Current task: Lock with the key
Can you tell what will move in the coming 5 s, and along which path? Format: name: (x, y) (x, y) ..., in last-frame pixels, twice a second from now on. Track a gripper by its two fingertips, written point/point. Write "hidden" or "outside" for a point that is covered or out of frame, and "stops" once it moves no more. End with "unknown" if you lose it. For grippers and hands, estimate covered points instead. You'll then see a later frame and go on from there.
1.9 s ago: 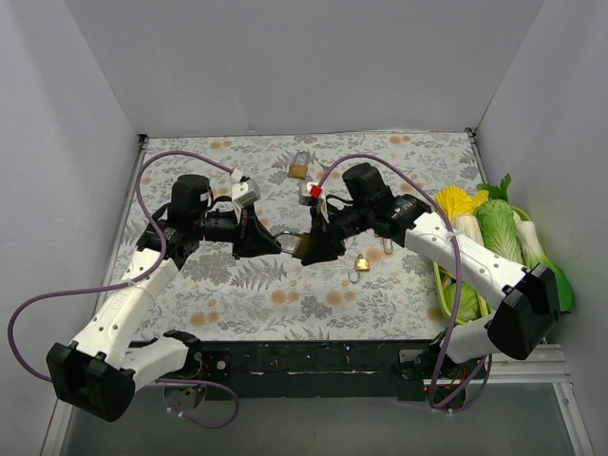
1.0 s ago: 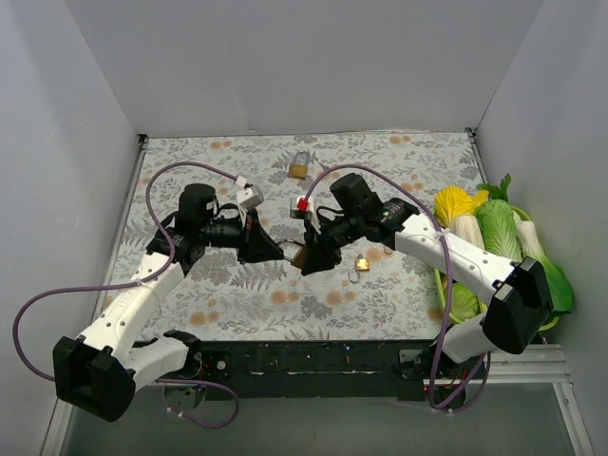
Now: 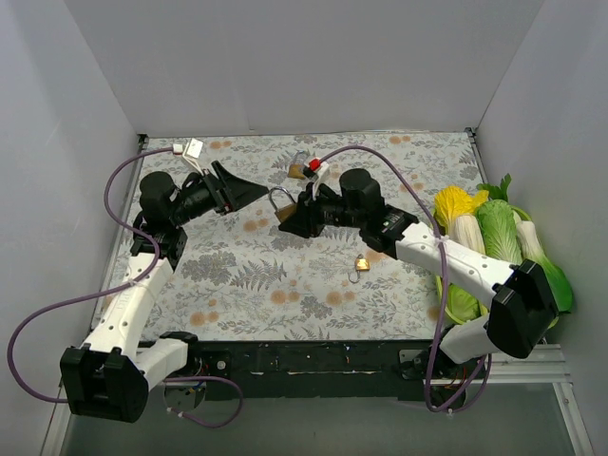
large brass padlock: (284, 206) (274, 203) (273, 201) hidden (265, 200) (264, 200) (264, 199) (260, 198) (251, 196) (247, 195) (263, 195)
robot's left gripper: (257, 192)/(268, 188) (267, 194)/(283, 186) (273, 194)/(285, 188) (267, 195)/(279, 188) (258, 194)/(269, 184) (257, 194)/(267, 182) (259, 194)/(268, 183) (246, 187)/(253, 173) (238, 179)/(249, 169) (237, 189)/(251, 182) (252, 195)/(266, 190)
robot's right gripper: (279, 225)/(282, 221) (271, 219)/(276, 215) (270, 213)/(275, 209) (264, 217)/(280, 205) (282, 214)/(287, 209) (276, 222)/(282, 216) (277, 214)/(278, 214) (278, 215)/(278, 215) (320, 205)/(320, 205) (325, 199)/(325, 199) (328, 198)/(328, 198)

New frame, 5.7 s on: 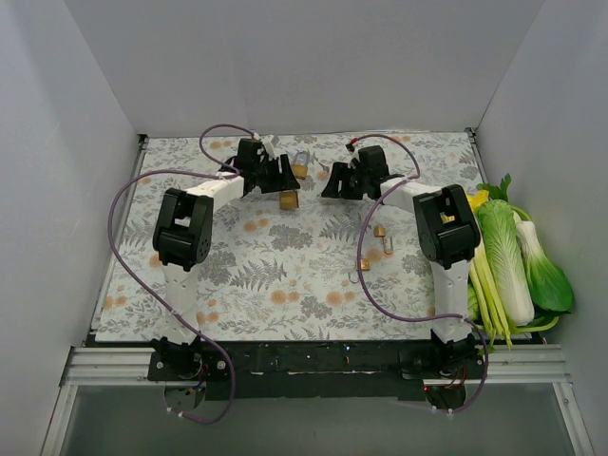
robot's left gripper: (285, 189)/(299, 187) (292, 185)/(307, 184) (289, 186)/(305, 184) (287, 187)/(303, 184) (283, 187)/(307, 183) (272, 160)/(300, 153) (230, 145)/(254, 148) (244, 186)/(262, 190) stops
robot's right gripper: (324, 194)/(339, 195) (328, 196)/(345, 197) (333, 197)/(349, 198) (333, 197)/(349, 198) (332, 196)/(349, 197) (337, 183)/(355, 178) (369, 236)/(380, 214) (371, 280)/(367, 258) (373, 279)/(361, 261) (367, 270)/(361, 254) (367, 269)/(366, 250)

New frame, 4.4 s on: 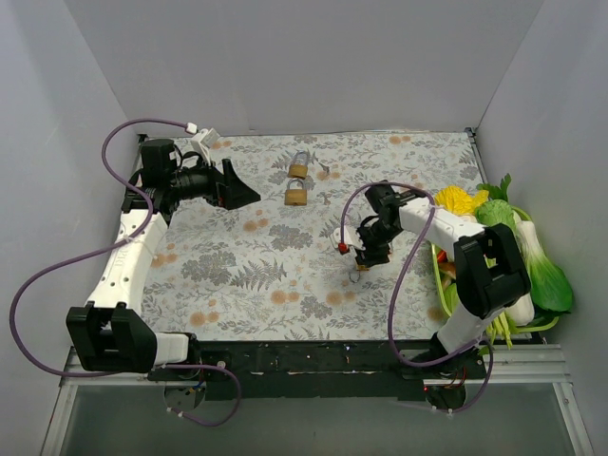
small brass padlock: (360, 268) (360, 268) (360, 268) (355, 266) (347, 264) (337, 266) hidden hidden hidden hidden (318, 214)
robot's left gripper: (243, 189)/(261, 196) (242, 187)/(260, 193) (242, 186)/(261, 191) (242, 189)/(261, 194) (246, 210)/(262, 228) (313, 261)/(313, 289) (322, 260)/(322, 278) (326, 260)/(326, 268) (325, 261)/(325, 265) (322, 257)/(323, 260) (325, 219)/(326, 221)
robot's right gripper: (365, 267)/(359, 251) (368, 270)/(367, 251) (366, 272)/(366, 255) (363, 268)/(363, 259) (352, 264)/(355, 257) (341, 270)/(346, 267) (338, 270)/(342, 268) (334, 270)/(338, 269) (333, 267)/(337, 266) (329, 261)/(338, 258) (350, 223)/(359, 207)

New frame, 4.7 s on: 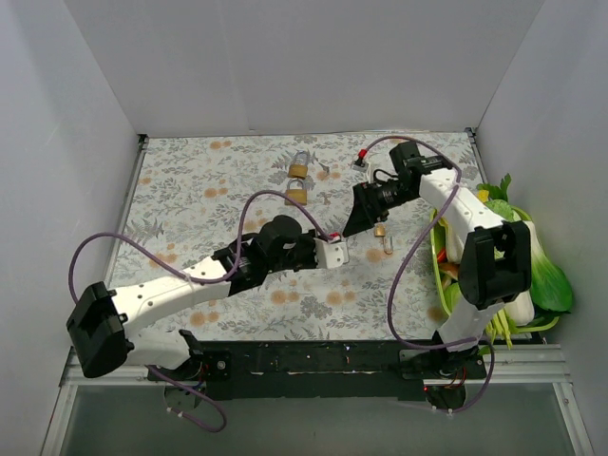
small brass padlock: hidden (318, 214) (320, 223) (323, 233) (323, 238) (320, 236) (321, 235) (322, 235) (320, 235) (318, 238) (316, 245)
robot's left gripper: (322, 244)/(323, 246) (314, 209)/(315, 211) (323, 226)/(323, 229) (323, 232)/(323, 235) (322, 234)/(322, 237) (313, 226)/(316, 242) (311, 236)/(311, 239) (313, 235)/(314, 238) (314, 238)/(314, 241) (314, 241)/(315, 244) (314, 250)/(314, 252)
robot's right gripper: (342, 234)/(350, 229) (356, 221)/(362, 194) (344, 242)/(338, 212) (329, 252)/(323, 240) (323, 252)/(320, 248) (321, 246)/(321, 245) (321, 246)/(321, 244) (321, 243)/(320, 241) (319, 244)/(319, 242) (316, 248)/(316, 245) (312, 255)/(312, 253)

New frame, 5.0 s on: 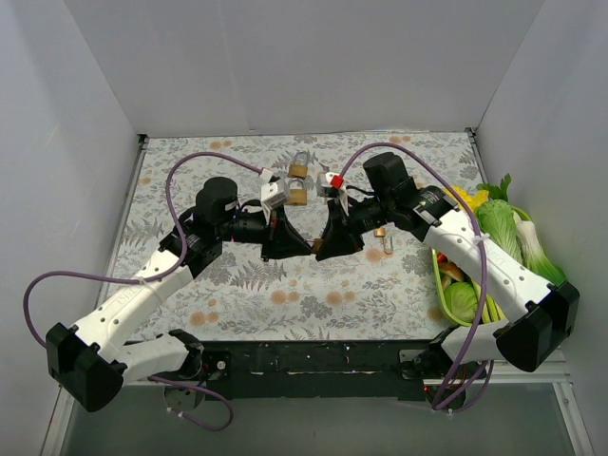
small brass padlock: (315, 245) (313, 230) (314, 220) (313, 223) (308, 226) (302, 230) (302, 232) (301, 234) (286, 213) (274, 212) (270, 217)
small silver key: hidden hidden hidden hidden hidden (315, 237) (314, 240) (313, 242) (318, 244) (325, 231) (327, 224)
robot's left gripper: (314, 250)/(314, 252) (298, 227)/(302, 234) (298, 207)/(306, 218) (306, 217)/(307, 219) (298, 214)/(298, 215) (295, 224)/(296, 226) (295, 227)/(295, 229) (295, 227)/(295, 229) (281, 209)/(282, 210) (268, 207)/(269, 208) (264, 214)/(265, 215)
robot's right gripper: (312, 255)/(312, 253) (312, 239)/(312, 237) (311, 230)/(311, 228) (308, 233)/(308, 231) (314, 244)/(313, 229) (322, 241)/(321, 230) (313, 246)/(312, 242) (312, 244)/(312, 244) (321, 250)/(321, 250) (329, 230)/(329, 230) (329, 226)/(329, 226)

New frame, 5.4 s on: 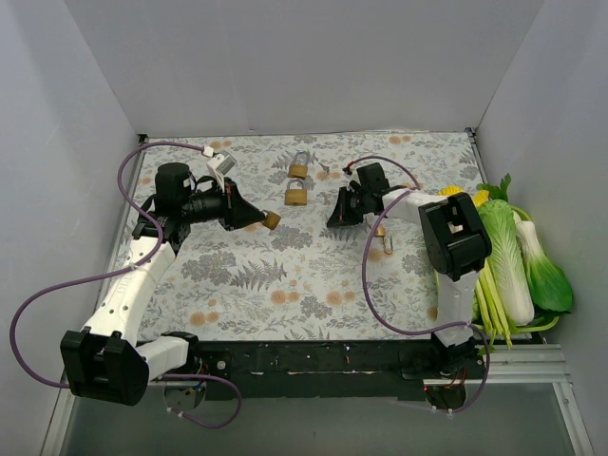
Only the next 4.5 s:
small brass padlock: (269, 219) (270, 219) hidden hidden hidden hidden hidden hidden hidden (295, 221)
robot's left gripper: (264, 214)/(265, 215) (265, 214)/(266, 215) (269, 220)/(270, 220) (271, 225)/(272, 225) (270, 226)/(271, 226) (250, 216)/(269, 213) (205, 195)/(236, 191) (199, 208)/(232, 203) (199, 211)/(232, 206) (205, 207)/(236, 203)
robot's right gripper: (329, 224)/(329, 224) (327, 222)/(333, 223) (314, 206)/(331, 193) (275, 243)/(285, 215) (273, 235)/(277, 226) (287, 223)/(293, 214) (293, 226)/(303, 224) (292, 224)/(302, 223) (287, 222)/(304, 222) (286, 216)/(312, 211)

